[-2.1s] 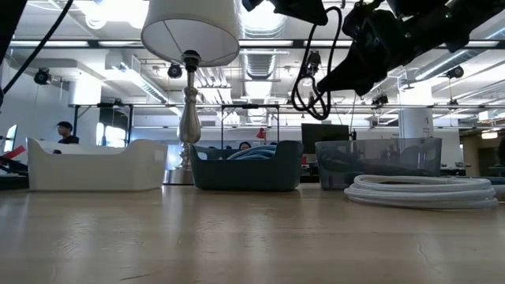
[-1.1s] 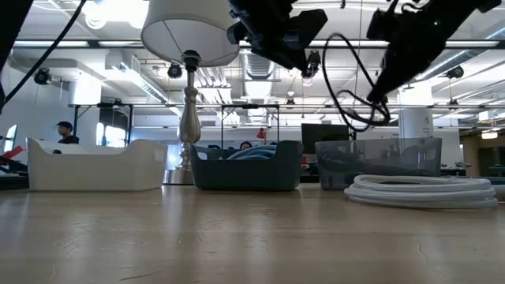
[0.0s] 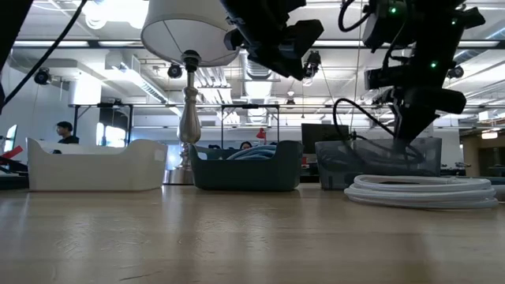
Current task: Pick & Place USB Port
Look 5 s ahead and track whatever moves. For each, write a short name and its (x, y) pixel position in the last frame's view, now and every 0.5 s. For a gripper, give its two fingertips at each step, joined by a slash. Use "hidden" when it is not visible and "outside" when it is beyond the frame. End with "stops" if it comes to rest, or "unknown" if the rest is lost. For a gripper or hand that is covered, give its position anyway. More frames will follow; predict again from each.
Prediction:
black coiled cable: (377, 136) (378, 154) stops
light blue coiled cable: hidden hidden hidden hidden hidden hidden hidden (25, 175) (133, 124) (220, 83) (221, 84)
robot's left gripper: (285, 74)/(297, 77) (281, 84)/(292, 88) (262, 70)/(270, 69) (160, 100)/(162, 93) outside outside outside outside (179, 62)/(181, 62) (194, 65)/(196, 66) (194, 64)/(196, 65)
robot's right gripper: (398, 150)/(397, 150) (393, 143)/(390, 141) (388, 117)/(386, 116) (365, 98)/(361, 99) (364, 118)/(359, 117) (365, 118)/(360, 117) (364, 117)/(359, 117) (314, 70)/(313, 73) (288, 63)/(289, 69) (239, 55)/(242, 62) (233, 78)/(238, 80)

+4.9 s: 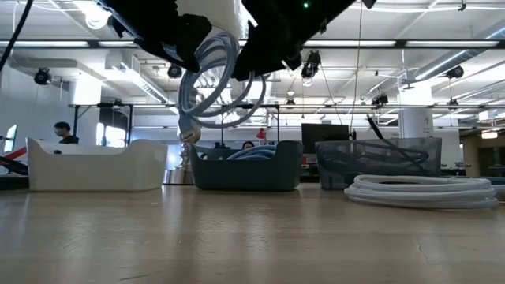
light blue coiled cable: (221, 84) (223, 84) (237, 90) (255, 113) (253, 128) (246, 139) (243, 144) (243, 144) (244, 145) (247, 149) (248, 152)
robot's left gripper: (194, 66)/(196, 67) (195, 64)/(197, 65) (192, 69)/(202, 73) (192, 69)/(203, 73) (190, 75)/(200, 80) (188, 80)/(198, 85) stops
robot's right gripper: (232, 76)/(238, 79) (240, 82)/(240, 82) (251, 85)/(251, 85) (271, 98)/(271, 98) (271, 117)/(271, 118) (276, 116)/(278, 115) (276, 95)/(276, 96) (248, 115)/(248, 116) (246, 133)/(246, 133) (270, 137)/(270, 137) (273, 147)/(273, 147)

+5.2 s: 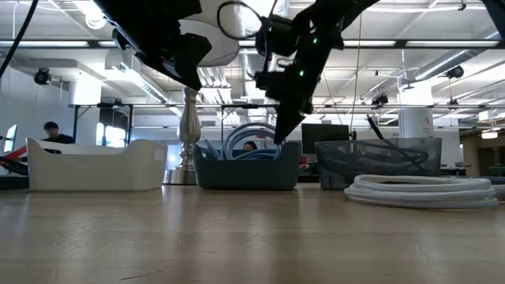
white coiled cable: (421, 192) (421, 192) (421, 192) (421, 192) (421, 192) (421, 192) (416, 191) (411, 190) (395, 188) (343, 164) (293, 141)
robot's left gripper: (188, 81)/(198, 86) (187, 85)/(197, 90) (188, 85)/(196, 91) (188, 85)/(197, 91) (188, 85)/(197, 91) (190, 86)/(199, 92) (190, 88)/(199, 94) (190, 88)/(199, 94) (193, 97)/(202, 101) (243, 90)/(253, 82) (250, 99)/(262, 90)
robot's right gripper: (277, 143)/(277, 143) (309, 74)/(309, 74) (364, 100)/(364, 100) (356, 103)/(356, 103) (350, 99)/(350, 99) (354, 119)/(350, 118) (384, 174)/(368, 171) (371, 198)/(359, 193) (351, 186)/(350, 186) (285, 120)/(285, 120) (269, 106)/(269, 106)

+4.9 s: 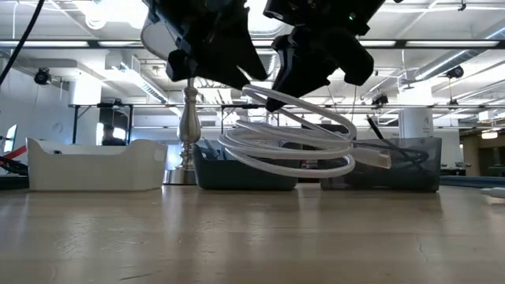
white coiled cable: (294, 138) (290, 153) (268, 159) (201, 143) (145, 89) (111, 104) (92, 136) (84, 156) (85, 164) stops
robot's left gripper: (251, 89)/(263, 79) (251, 113)/(260, 108) (249, 115)/(250, 115) (202, 104)/(202, 104) (136, 45)/(136, 45) (107, 64)/(107, 64) (107, 95)/(107, 98) (114, 97)/(114, 104) (128, 90)/(132, 98) (165, 61)/(173, 62) (168, 70)/(176, 72)
robot's right gripper: (270, 107)/(269, 106) (271, 109)/(271, 109) (273, 111)/(271, 109) (290, 98)/(287, 98) (293, 96)/(290, 95) (290, 95)/(287, 94) (289, 94)/(287, 94) (289, 94)/(287, 94) (317, 105)/(315, 104) (410, 117)/(412, 118) outside

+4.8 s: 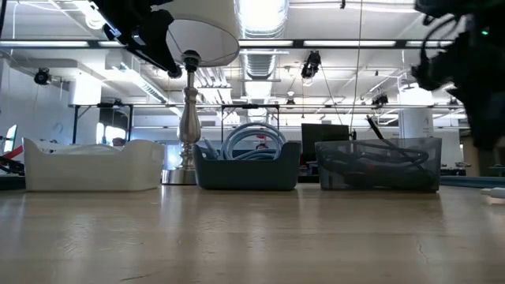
white coiled cable: (500, 192) (500, 192) (494, 194) (479, 189) (418, 138) (357, 87) (325, 96) (315, 90) (314, 92) (309, 84) (307, 88)
robot's left gripper: (167, 66)/(174, 67) (169, 71)/(177, 73) (168, 73)/(175, 76) (169, 73)/(176, 75) (182, 71)/(188, 70) (244, 34)/(242, 34) (283, 39)/(282, 51) (273, 41)/(269, 54) (270, 26)/(268, 39) (266, 48)/(265, 62) (269, 41)/(269, 55)
robot's right gripper: (480, 146)/(487, 147) outside (483, 199)/outside (472, 191)/(476, 193) (395, 86)/(395, 87) (344, 57)/(344, 58) (307, 76)/(307, 77) (304, 52)/(304, 52) (305, 60)/(305, 61) (298, 52)/(298, 53) (289, 58)/(289, 59)

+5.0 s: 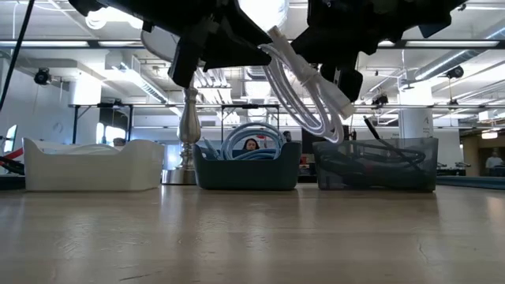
white coiled cable: (307, 88) (288, 87) (281, 99) (214, 78) (146, 94) (102, 138) (88, 153) stops
robot's left gripper: (269, 41)/(269, 55) (276, 38)/(273, 51) (261, 67)/(261, 69) (205, 33)/(205, 36) (127, 70)/(127, 71) (88, 115)/(89, 116) (79, 131)/(83, 136) (105, 104)/(113, 109) (175, 61)/(183, 60) (179, 66)/(187, 67) (183, 82)/(190, 85)
robot's right gripper: (289, 58)/(289, 59) (284, 42)/(284, 48) (300, 8)/(297, 26) (320, 20)/(318, 34) (317, 49)/(315, 59) (317, 50)/(315, 60) (317, 51)/(315, 60) (322, 59)/(321, 68) (407, 110)/(401, 120) outside/(495, 143) outside

